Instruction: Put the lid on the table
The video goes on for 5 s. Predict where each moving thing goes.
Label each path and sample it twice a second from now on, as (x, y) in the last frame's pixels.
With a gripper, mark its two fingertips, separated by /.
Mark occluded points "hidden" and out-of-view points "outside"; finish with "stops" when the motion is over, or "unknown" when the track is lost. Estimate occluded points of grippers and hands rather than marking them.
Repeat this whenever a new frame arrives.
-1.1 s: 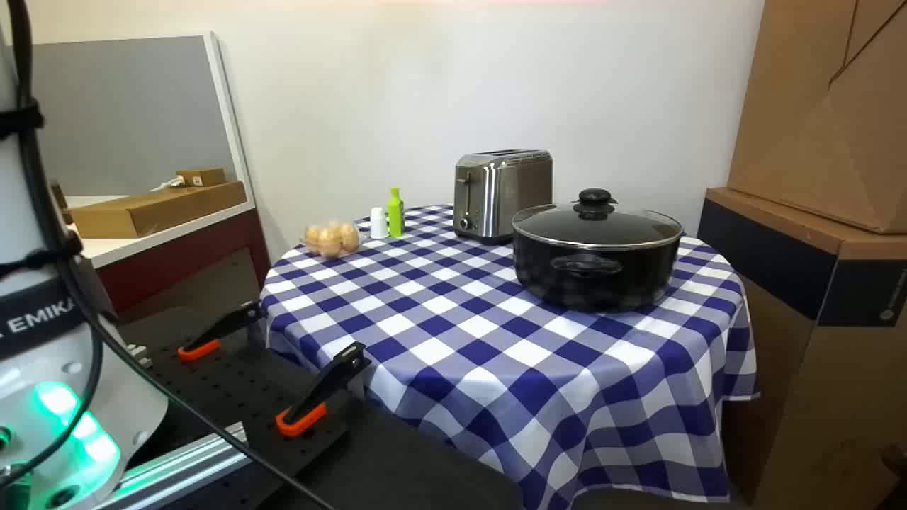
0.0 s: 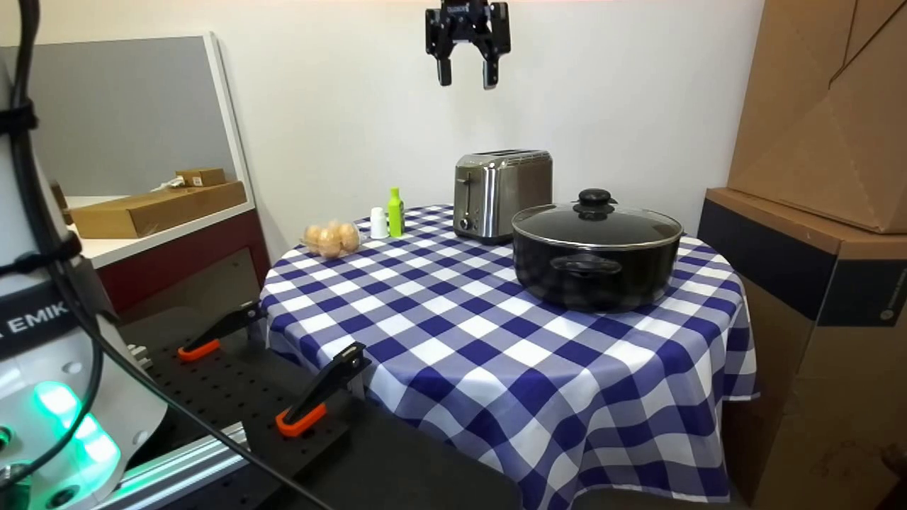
glass lid with black knob: (597, 224) (597, 224) (597, 224) (597, 224) (596, 224) (591, 223) (579, 208) (537, 165) (456, 158) (396, 188) (397, 222)
gripper: (489, 89)/(448, 86) (552, 127)/(512, 123) (600, 166)/(557, 160) (616, 191)/(574, 183) (614, 203)/(580, 197) (606, 207)/(584, 203) (596, 196)/(574, 192) (562, 138)/(539, 136) (463, 141)/(442, 139) (413, 173)/(393, 171) (417, 208)/(396, 205)

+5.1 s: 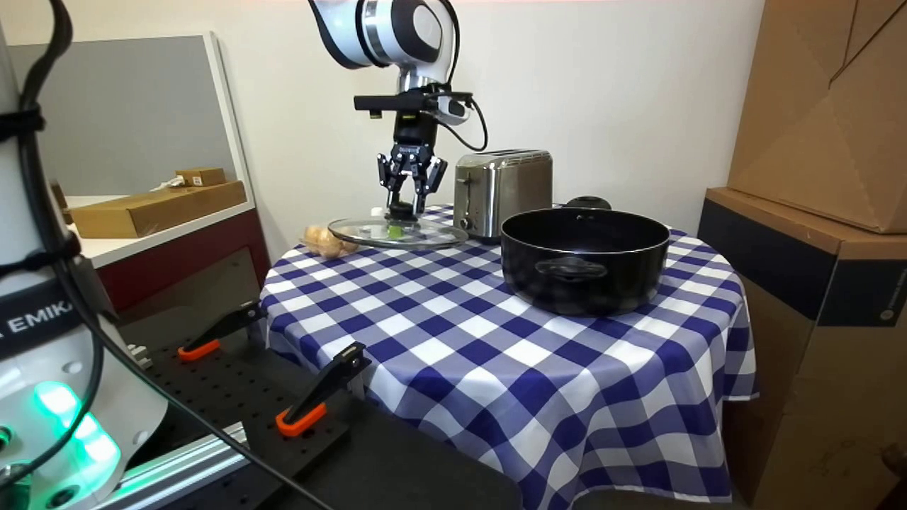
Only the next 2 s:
glass lid with black knob: (398, 231) (412, 249) (427, 266) stops
gripper: (417, 216)/(396, 214) (427, 237)/(405, 236) (440, 249)/(418, 248) (444, 243)/(409, 241) (446, 218)/(407, 208)

